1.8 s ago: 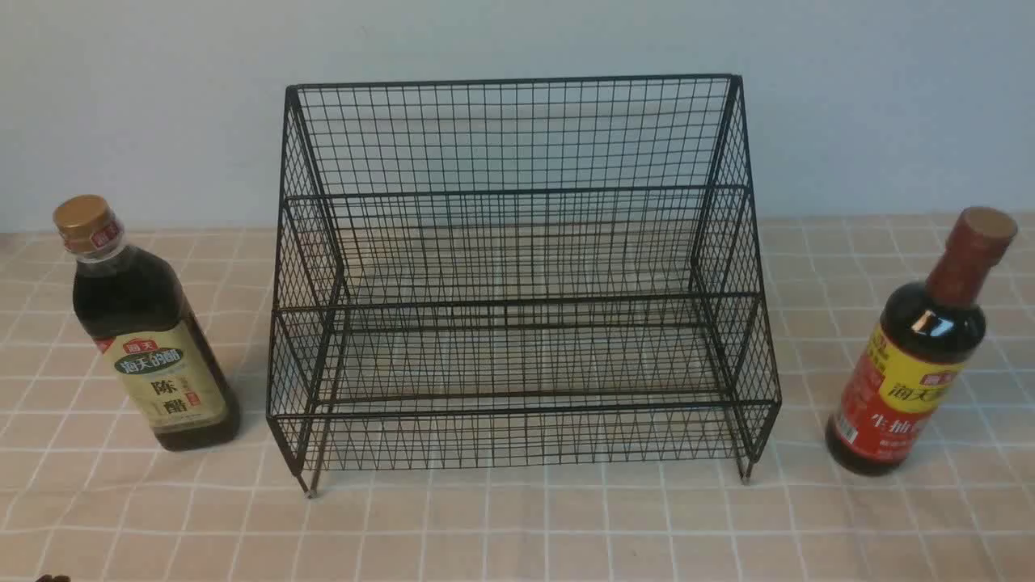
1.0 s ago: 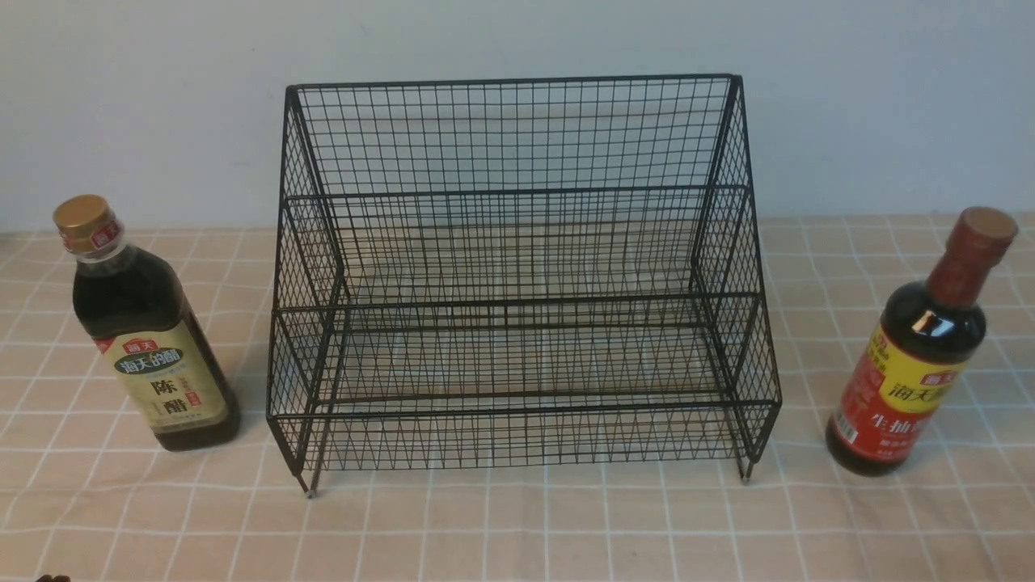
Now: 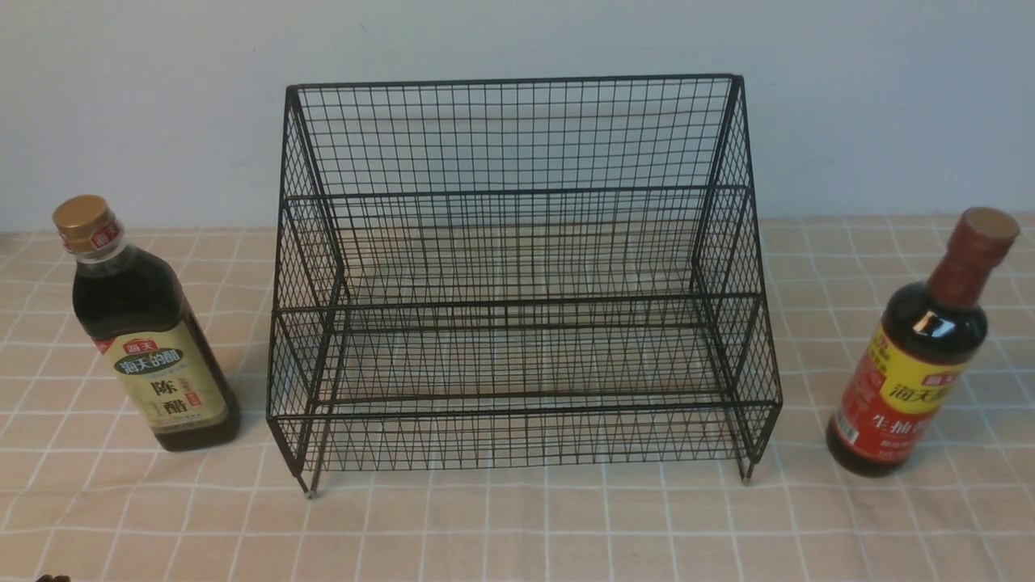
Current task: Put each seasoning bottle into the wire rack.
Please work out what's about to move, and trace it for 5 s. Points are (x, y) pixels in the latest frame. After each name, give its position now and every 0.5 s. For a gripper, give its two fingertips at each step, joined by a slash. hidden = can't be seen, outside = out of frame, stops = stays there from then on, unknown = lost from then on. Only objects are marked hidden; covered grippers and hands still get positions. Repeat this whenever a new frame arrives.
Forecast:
soy sauce bottle with red and yellow label: (919, 348) (919, 348) (919, 348) (919, 348) (918, 346) (930, 295) (905, 198) (789, 143) (710, 152) (690, 209) (675, 240)
right gripper: outside outside outside (965, 228)/(935, 173) (910, 277)/(896, 238) (913, 228)/(920, 199) (900, 110)/(905, 91) (788, 53)/(790, 34) (705, 65)/(686, 27) (673, 137)/(656, 109) (692, 118)/(659, 84)

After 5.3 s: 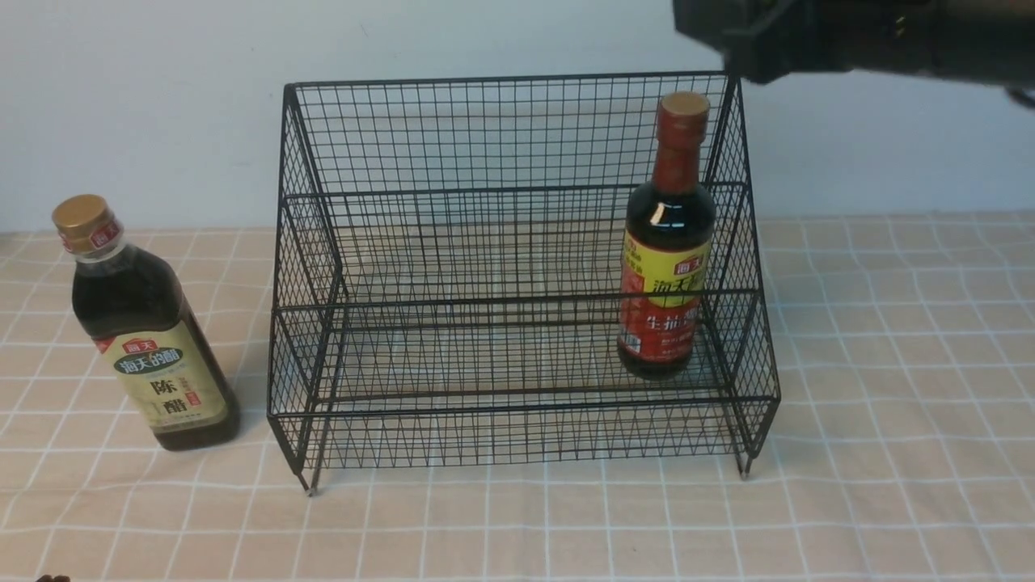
left gripper: (45, 577)/(63, 577) (45, 577)/(63, 577) (45, 577)/(63, 577) (45, 577)/(63, 577) (45, 577)/(63, 577) (45, 577)/(63, 577) (47, 571)/(65, 572) (52, 546)/(71, 551) outside outside (99, 159)/(144, 238)
right gripper: (731, 58)/(678, 13) (1019, 91)/(1012, 60) outside outside outside outside outside outside outside outside outside

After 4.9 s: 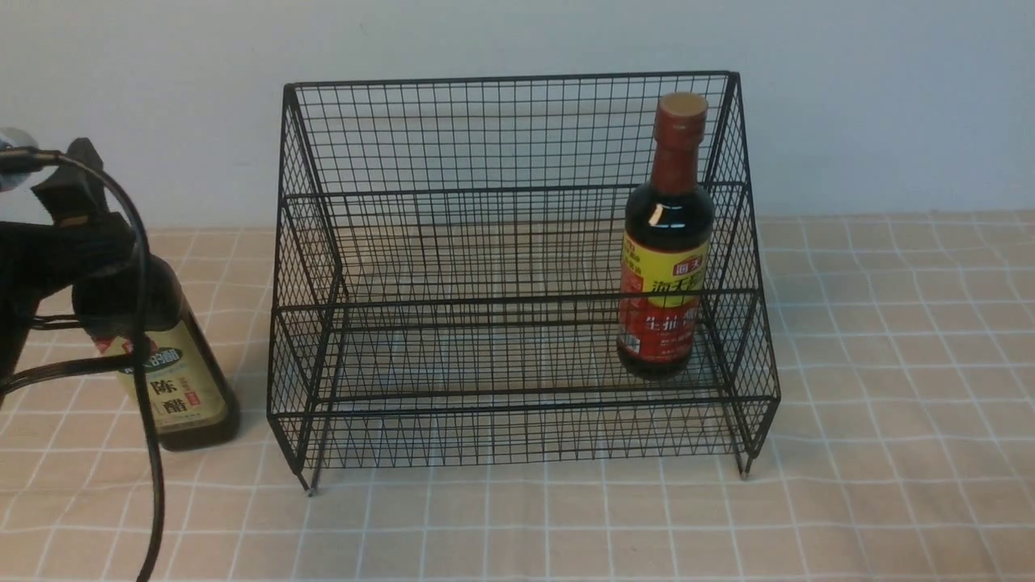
vinegar bottle with beige label: (149, 330) (148, 330) (134, 297) (67, 132) (250, 134) (324, 171) (360, 210) (397, 240) (420, 254) (429, 259) (432, 259)
left gripper: (87, 150)/(133, 234) (136, 186)/(179, 249) (134, 194)/(188, 249) outside (291, 3)/(330, 29) (340, 35)/(373, 69) (402, 75)/(426, 119) (436, 101)/(456, 142) (446, 103)/(463, 142) (382, 8)/(399, 55) (225, 278)/(241, 296)

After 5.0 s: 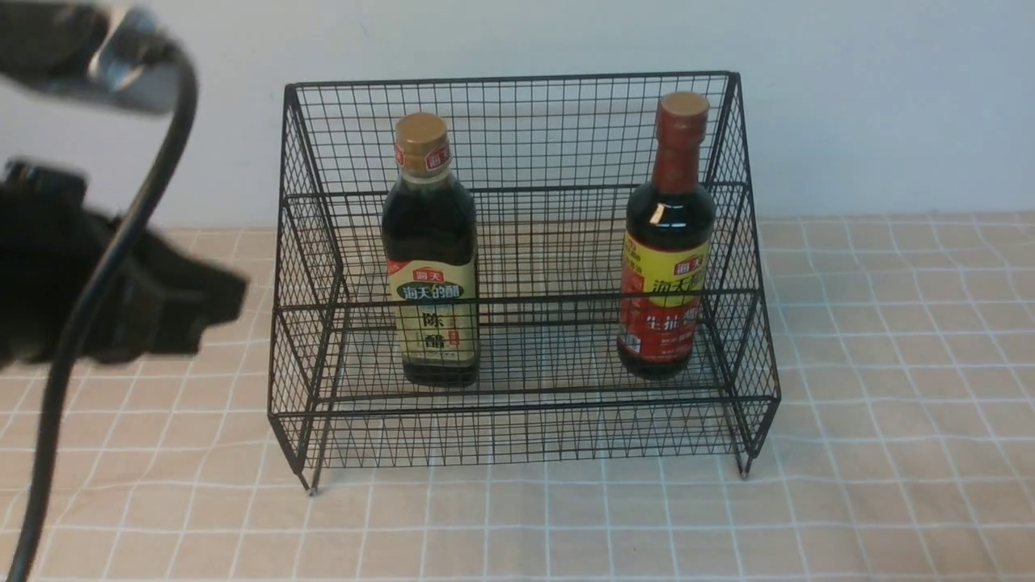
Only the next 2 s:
left gripper: (225, 278)/(241, 296) (150, 401)/(74, 540) outside (36, 571)/(55, 572) (43, 576)/(61, 576)

